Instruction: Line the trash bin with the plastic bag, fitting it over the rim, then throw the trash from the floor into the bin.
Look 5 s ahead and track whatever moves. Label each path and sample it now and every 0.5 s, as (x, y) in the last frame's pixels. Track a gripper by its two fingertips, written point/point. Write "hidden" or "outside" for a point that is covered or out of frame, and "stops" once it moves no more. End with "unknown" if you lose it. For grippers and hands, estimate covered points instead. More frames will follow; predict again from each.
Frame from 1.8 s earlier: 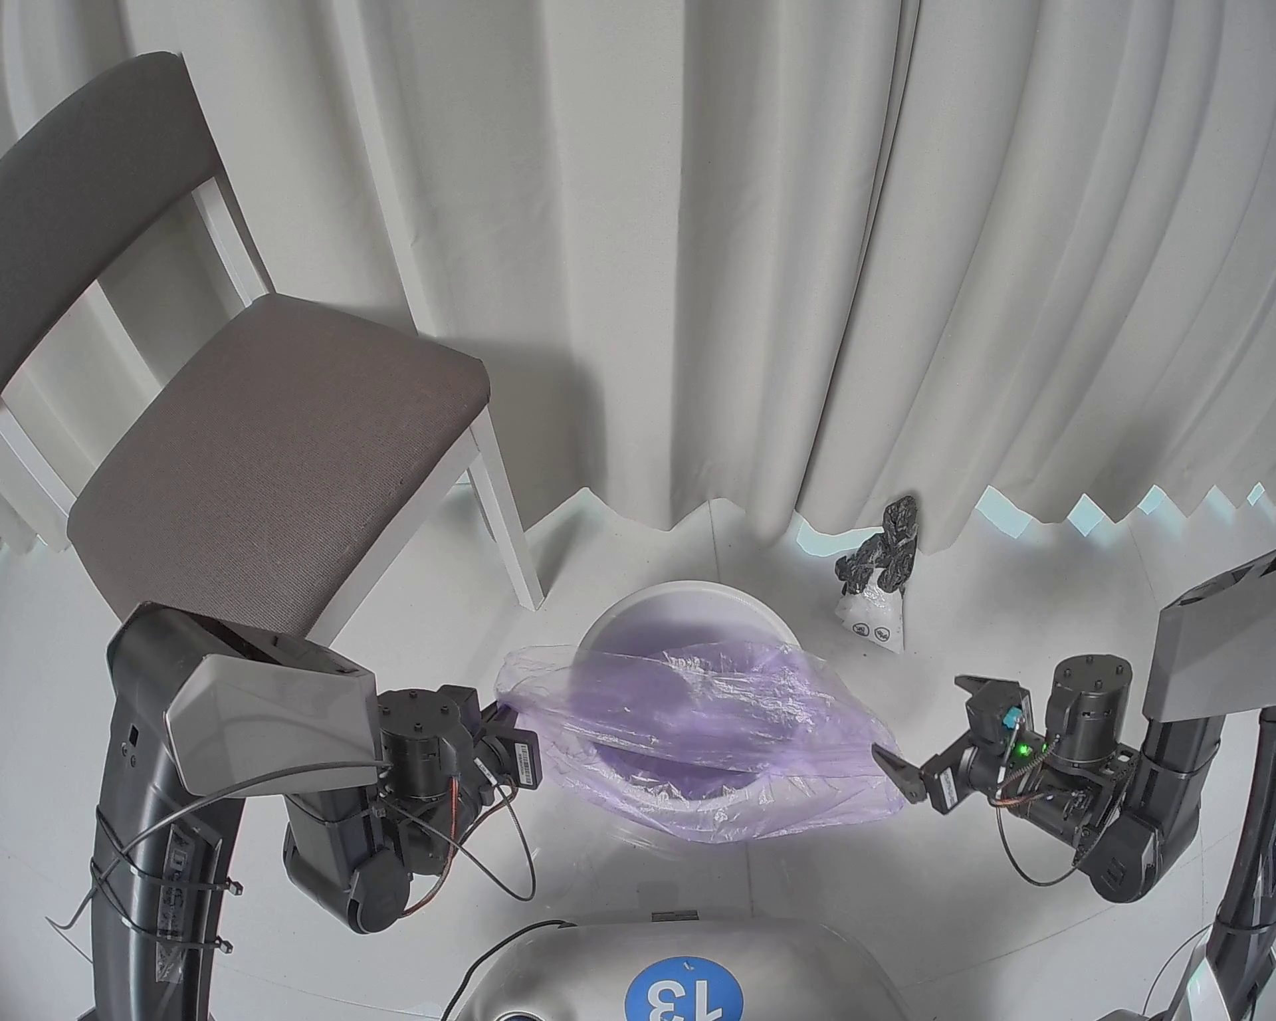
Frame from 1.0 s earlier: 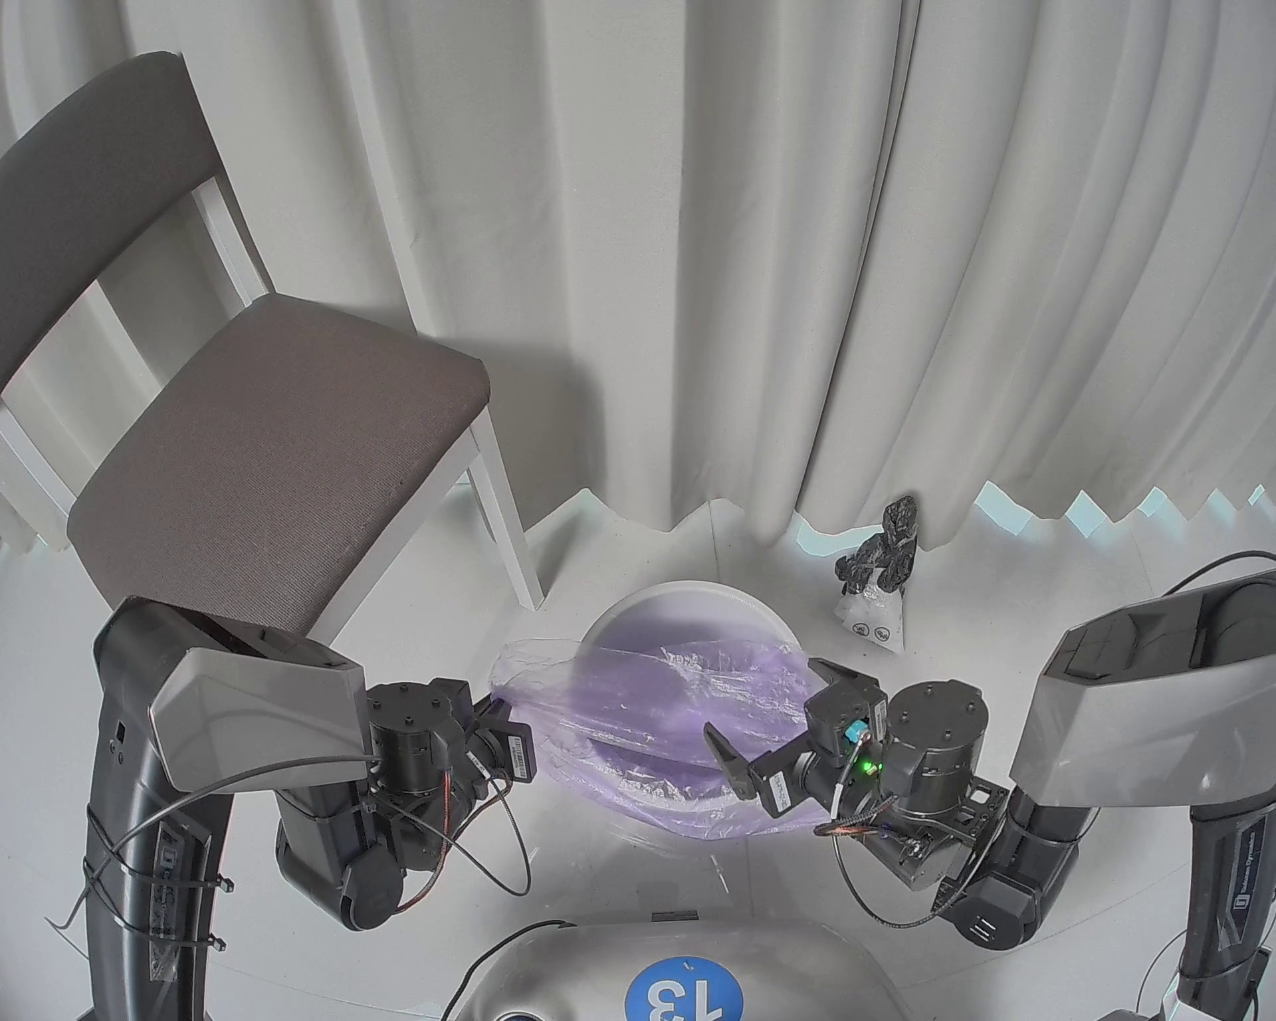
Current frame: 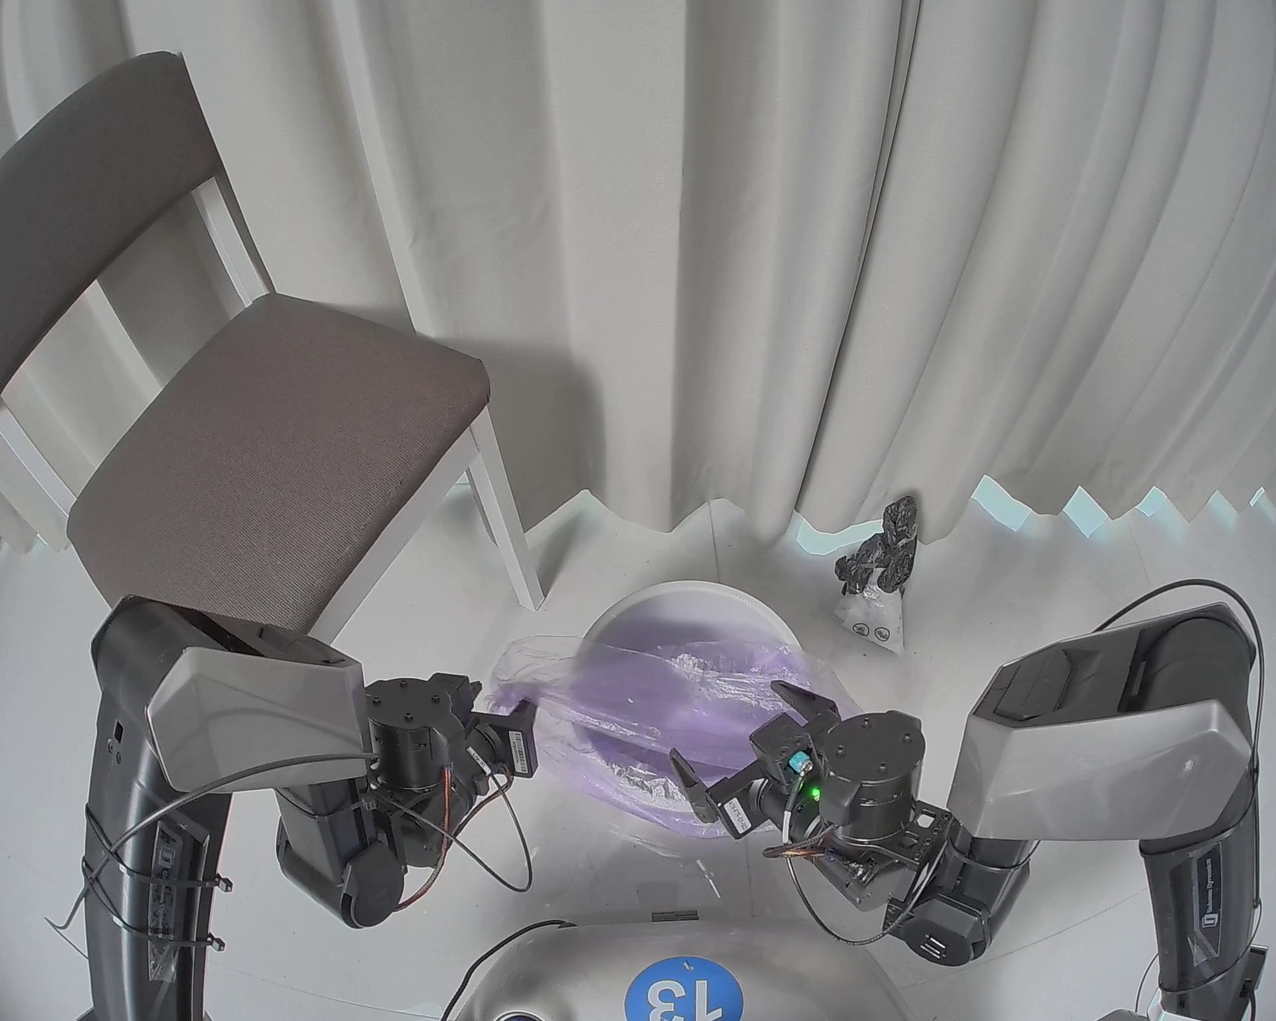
purple plastic bag: (688, 736) (684, 734) (684, 734) (684, 734) (684, 734) (684, 734) (684, 734) (684, 731) (684, 727) (690, 704) (695, 684)
robot's right gripper: (675, 753)/(771, 687) (687, 775)/(749, 676) (631, 746)/(678, 634) (649, 762)/(691, 655) (670, 764)/(710, 664) (676, 773)/(714, 676) (682, 776)/(719, 680) (700, 729)/(702, 724) (711, 672)/(714, 667) (729, 578)/(732, 573) (735, 522)/(738, 518)

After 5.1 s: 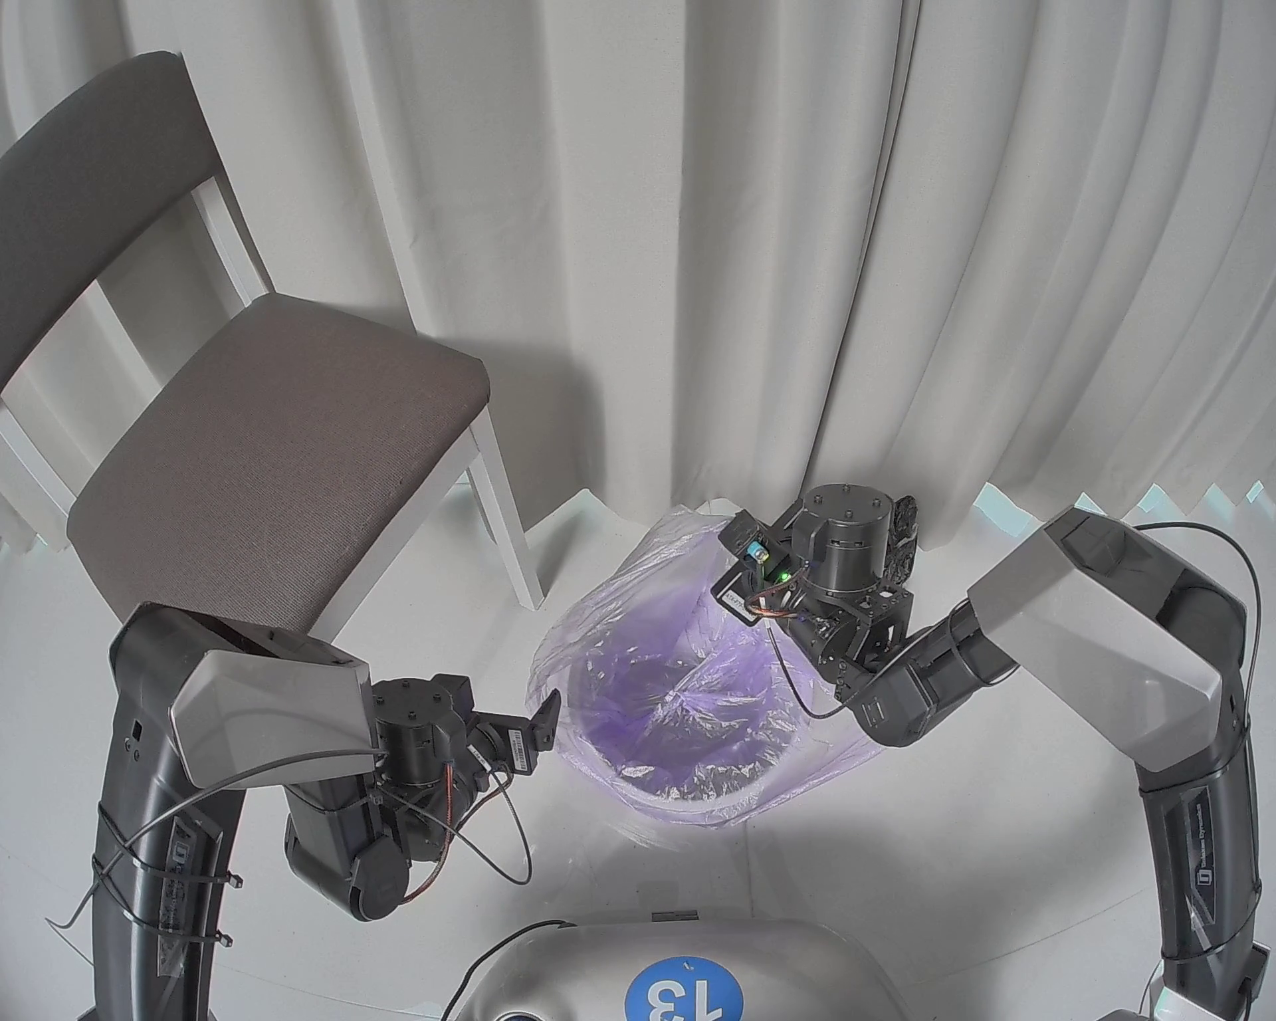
robot's left gripper: (465, 687)/(557, 699) (463, 686)/(555, 698) (463, 685)/(555, 697) (461, 683)/(554, 695) (462, 685)/(554, 696) (462, 685)/(554, 696) (460, 685)/(553, 697) (461, 685)/(554, 697) (467, 688)/(562, 703) (494, 622)/(595, 658) (545, 555)/(642, 594)
robot's right gripper: (731, 519)/(735, 516) (724, 514)/(728, 510) (736, 510)/(741, 508) (725, 513)/(730, 512) (718, 517)/(722, 516) (715, 510)/(719, 509) (671, 494)/(747, 488) (692, 566)/(780, 537) (744, 591)/(836, 547) (771, 551)/(875, 506) (753, 579)/(847, 532)

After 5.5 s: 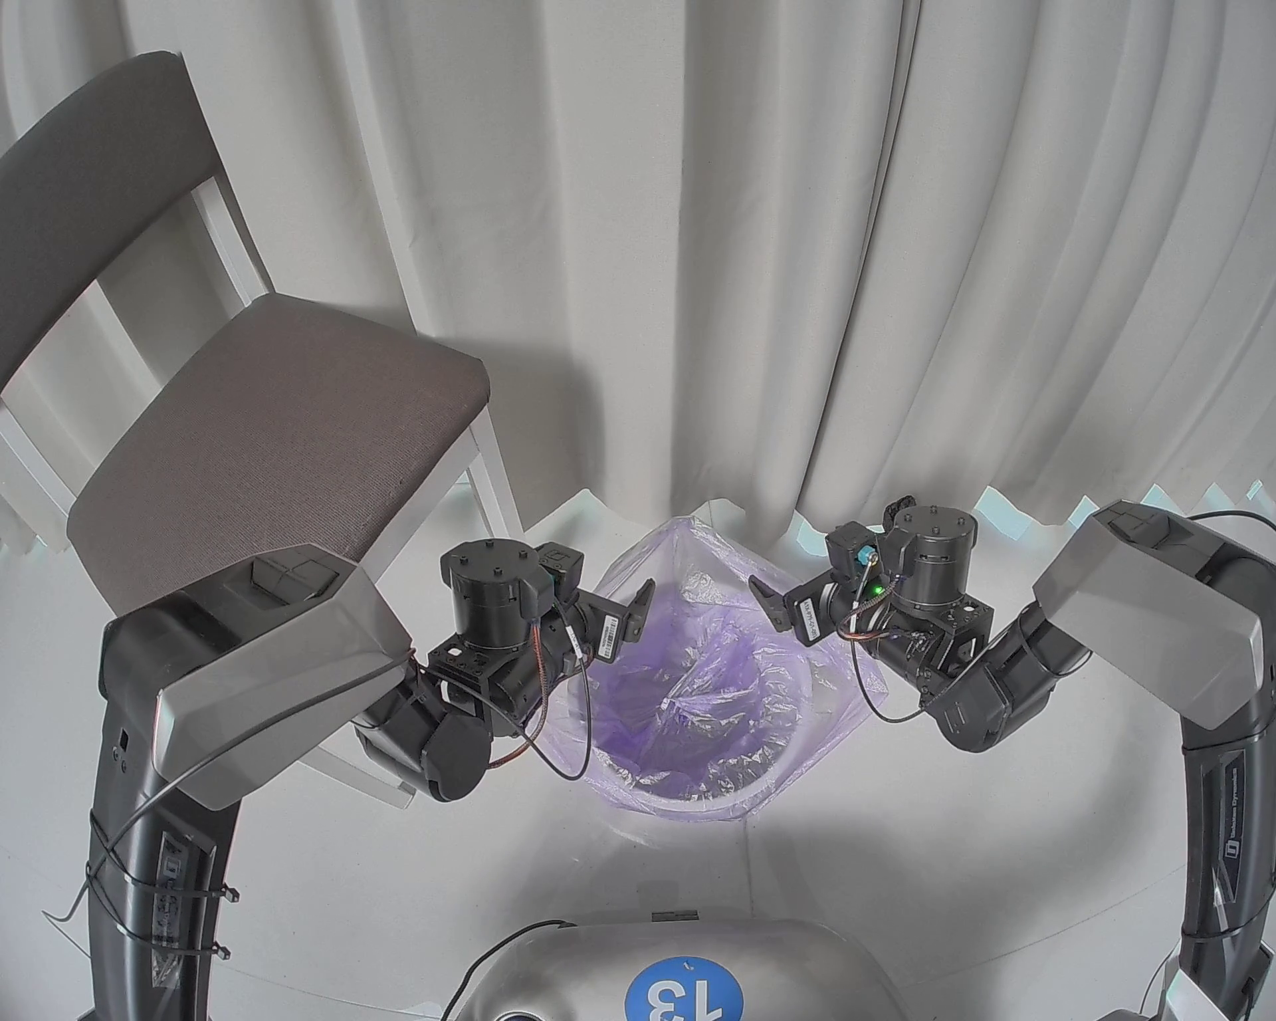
purple plastic bag: (702, 676) (701, 678) (700, 680) (698, 682) (698, 684) (697, 688) (696, 693) (693, 694) (690, 697) (689, 704) (688, 711)
robot's left gripper: (555, 555)/(647, 592) (531, 571)/(620, 605) (520, 580)/(608, 614) (504, 571)/(590, 601) (491, 572)/(574, 601) (487, 559)/(572, 587) (484, 621)/(573, 660) (486, 662)/(575, 706) (460, 666)/(548, 707) (454, 677)/(539, 716) (462, 694)/(543, 732)
robot's right gripper: (756, 578)/(838, 534) (754, 581)/(834, 536) (762, 596)/(839, 546) (783, 589)/(857, 541) (771, 576)/(843, 530) (760, 575)/(830, 532) (766, 582)/(835, 542) (765, 588)/(833, 547) (767, 587)/(836, 546) (772, 598)/(839, 557) (777, 612)/(844, 575)

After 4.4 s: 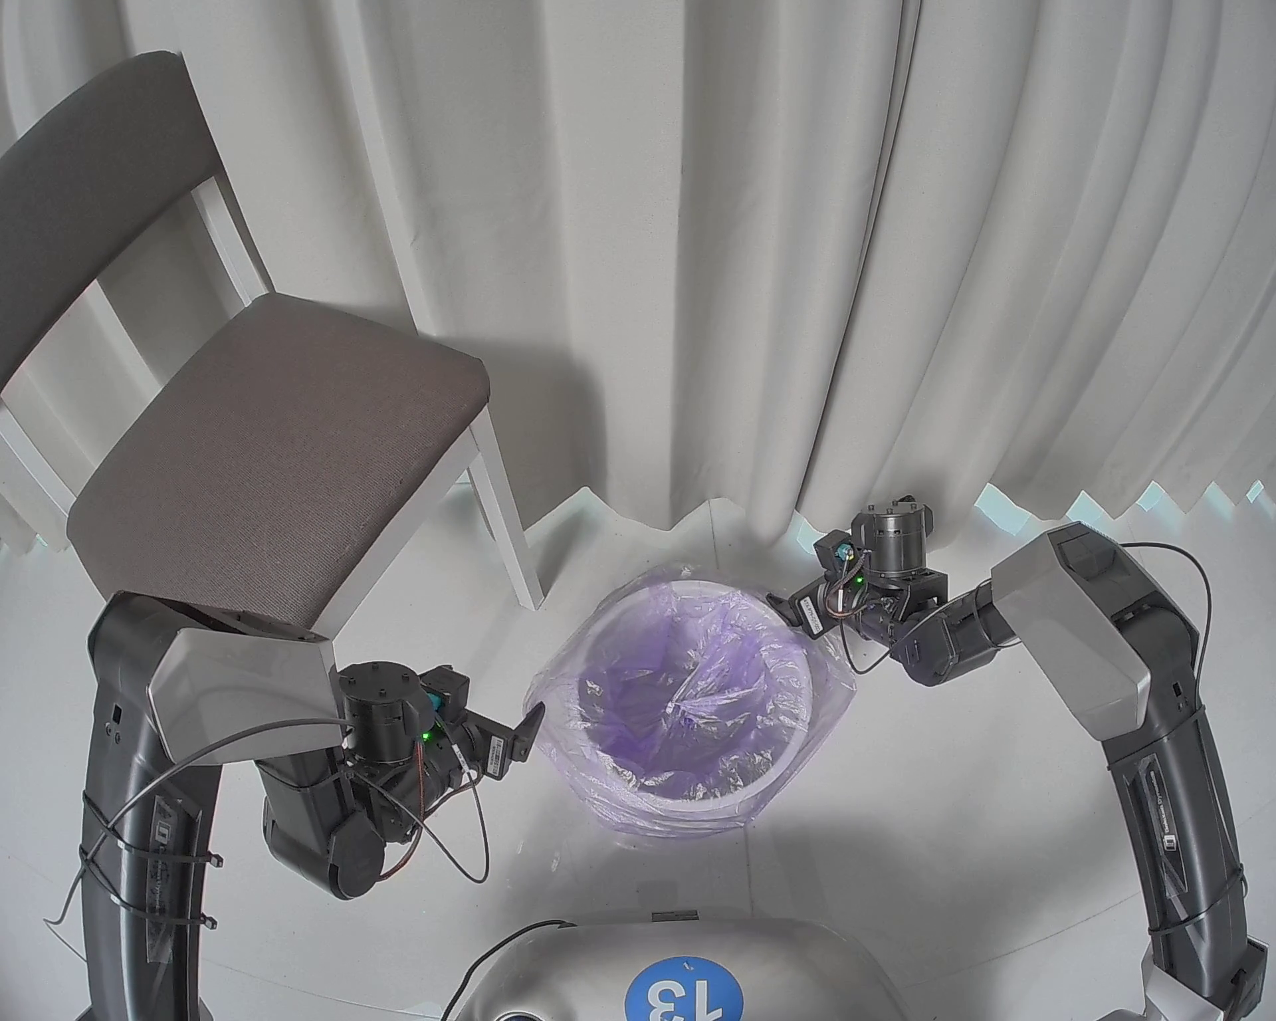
robot's left gripper: (456, 675)/(542, 713) (458, 688)/(540, 724) (469, 696)/(548, 732) (471, 701)/(552, 739) (476, 707)/(558, 746) (485, 691)/(569, 722) (500, 693)/(582, 725) (486, 698)/(564, 733) (494, 689)/(571, 727) (462, 707)/(542, 745) (446, 766)/(529, 799)
robot's right gripper: (771, 596)/(839, 555) (774, 607)/(842, 569) (778, 626)/(845, 591) (814, 648)/(884, 612) (851, 662)/(927, 625) (821, 715)/(897, 673) (807, 720)/(877, 681) (790, 721)/(853, 680) (781, 717)/(843, 671) (793, 714)/(860, 669) (831, 711)/(906, 686)

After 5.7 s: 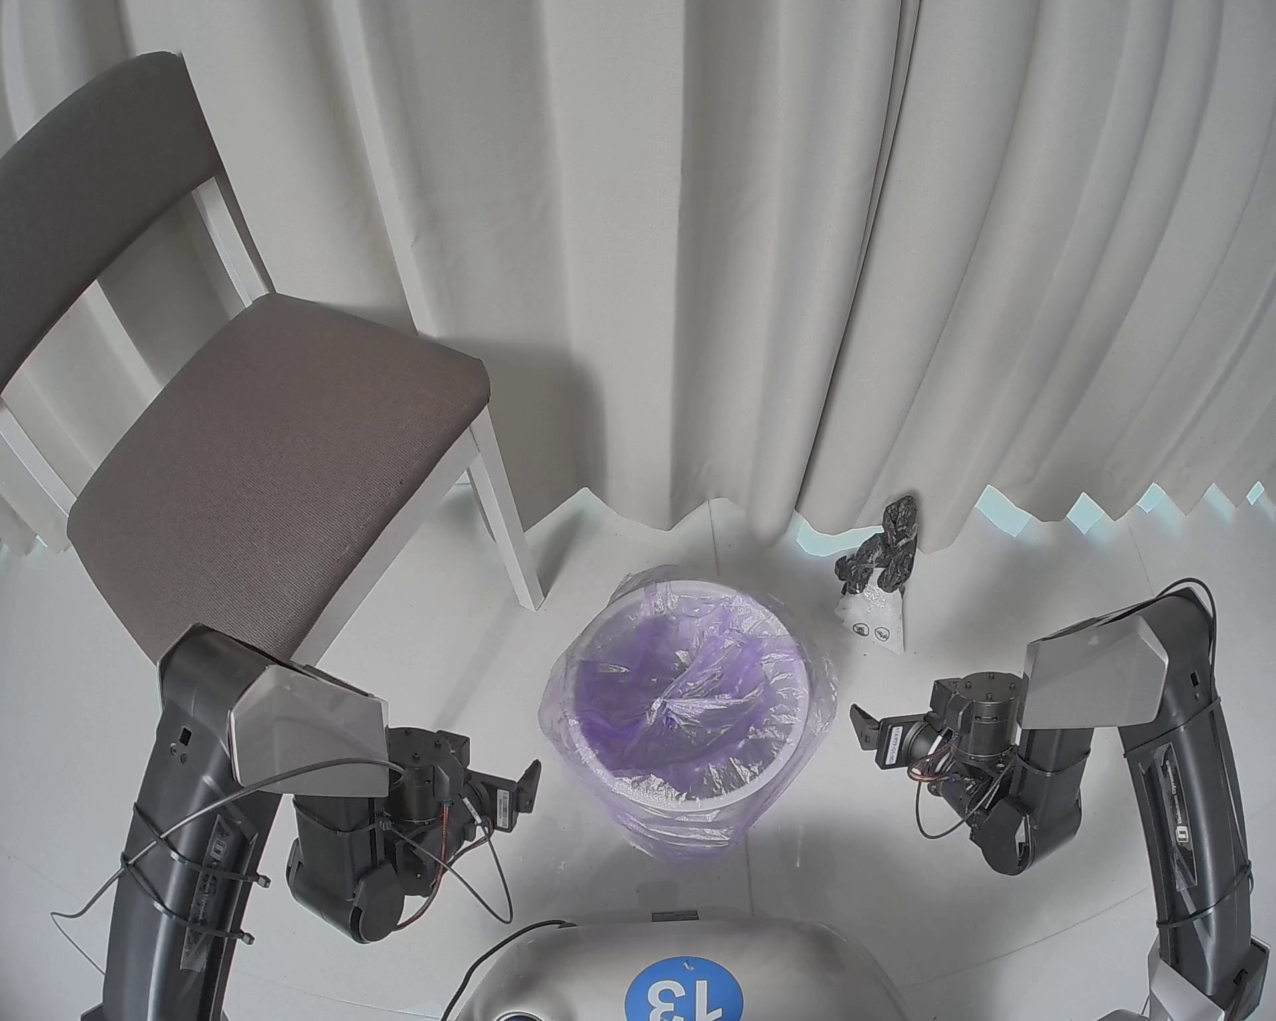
robot's left gripper: (451, 740)/(539, 763) (453, 670)/(553, 695) (418, 610)/(529, 633) (395, 596)/(514, 620) (370, 566)/(494, 593) (341, 558)/(465, 586) (304, 524)/(415, 519) (283, 537)/(394, 537) (260, 537)/(372, 545) (238, 540)/(348, 545) (202, 549)/(306, 551)
robot's right gripper: (856, 704)/(931, 699) (888, 635)/(968, 636) (940, 564)/(1030, 554) (947, 494)/(1040, 485) (930, 418)/(1024, 397) (931, 398)/(1016, 401) (893, 444)/(975, 438) (879, 495)/(955, 488) (897, 502)/(972, 487) (900, 530)/(973, 513) (869, 528)/(941, 523)

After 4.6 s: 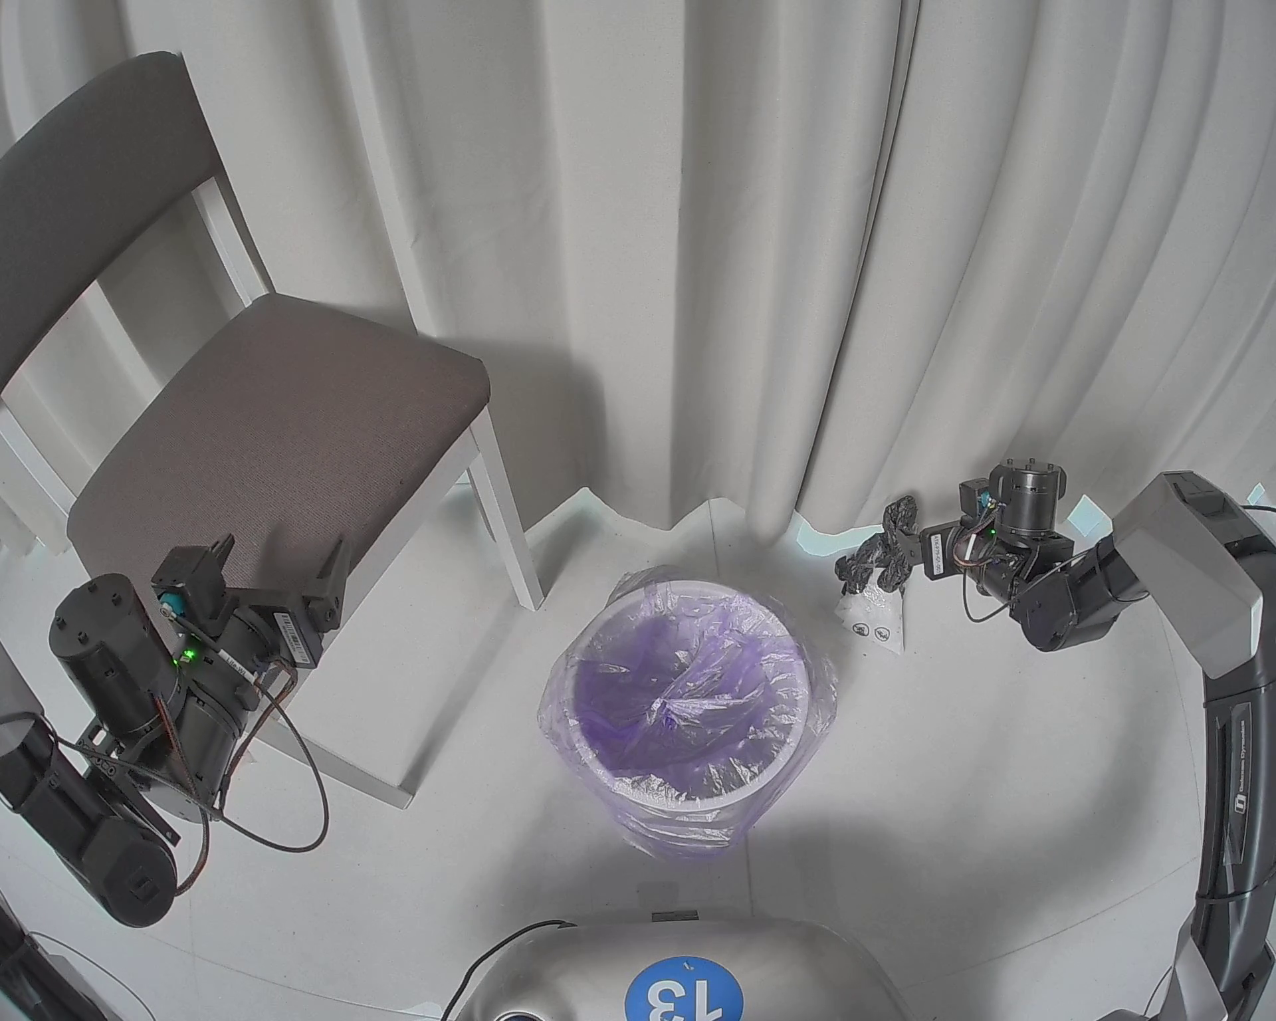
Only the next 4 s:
black and white crumpled trash: (875, 576) (875, 576) (875, 576) (875, 576) (876, 572) (880, 551) (891, 521) (921, 459) (930, 388)
robot's left gripper: (229, 545)/(337, 549) (201, 550)/(305, 553) (208, 567)/(311, 572) (204, 576)/(309, 583) (204, 575)/(308, 583) (201, 576)/(306, 585) (195, 575)/(302, 589) (190, 529)/(307, 553) (262, 494)/(392, 525)
robot's right gripper: (897, 526)/(971, 511) (866, 534)/(938, 532) (856, 547)/(925, 549) (849, 573)/(916, 577) (855, 571)/(912, 574) (892, 555)/(895, 555) (913, 524)/(917, 523) (956, 434)/(960, 433) (979, 349)/(983, 348)

